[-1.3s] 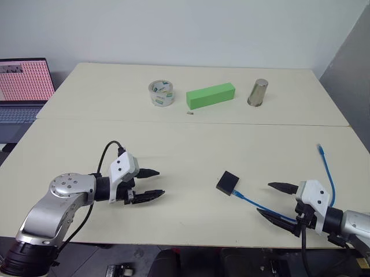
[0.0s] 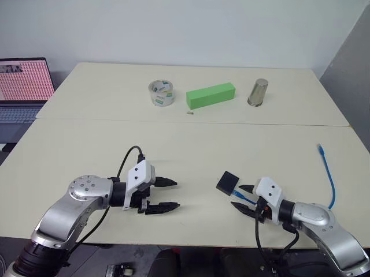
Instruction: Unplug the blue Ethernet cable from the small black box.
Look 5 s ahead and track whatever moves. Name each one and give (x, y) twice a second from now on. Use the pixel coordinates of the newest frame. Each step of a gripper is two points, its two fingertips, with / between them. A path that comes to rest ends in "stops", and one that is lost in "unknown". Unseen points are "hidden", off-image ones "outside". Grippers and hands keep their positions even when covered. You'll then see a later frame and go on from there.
small black box: (228, 183) (217, 170) (206, 164) (204, 166) (200, 167) (199, 169) (199, 172) (200, 175) (202, 176) (202, 176) (194, 177)
blue Ethernet cable: (301, 197) (293, 185) (285, 177) (283, 177) (281, 177) (280, 177) (279, 177) (279, 180) (280, 182) (281, 182) (287, 182)
left gripper: (177, 184)/(180, 205) (186, 174)/(190, 190) (193, 167)/(198, 179) (190, 167)/(195, 177) (195, 167)/(200, 176) (202, 169)/(205, 175) (204, 172)/(205, 177) (205, 175)/(206, 181) (206, 175)/(207, 182) (207, 176)/(208, 182) (199, 177)/(198, 184)
right gripper: (238, 186)/(230, 201) (227, 174)/(224, 182) (216, 166)/(217, 172) (215, 168)/(216, 174) (211, 169)/(213, 175) (210, 169)/(211, 175) (216, 171)/(218, 185) (216, 172)/(215, 189) (213, 175)/(211, 186) (213, 178)/(212, 184) (224, 174)/(223, 178)

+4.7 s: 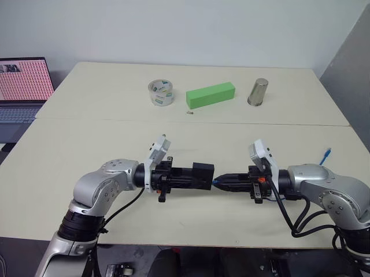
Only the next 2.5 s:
small black box: (203, 176) (188, 177) (184, 155) (146, 132) (146, 135) (146, 137)
blue Ethernet cable: (281, 182) (290, 182) (292, 168) stops
left gripper: (208, 176)/(208, 183) (193, 178)/(192, 184) (189, 152)/(190, 158) (146, 127)/(152, 132) (142, 142)/(154, 149) (140, 151)/(154, 160)
right gripper: (214, 179)/(213, 184) (231, 170)/(230, 173) (247, 129)/(237, 137) (216, 141)/(206, 165) (221, 143)/(210, 165) (230, 145)/(217, 166)

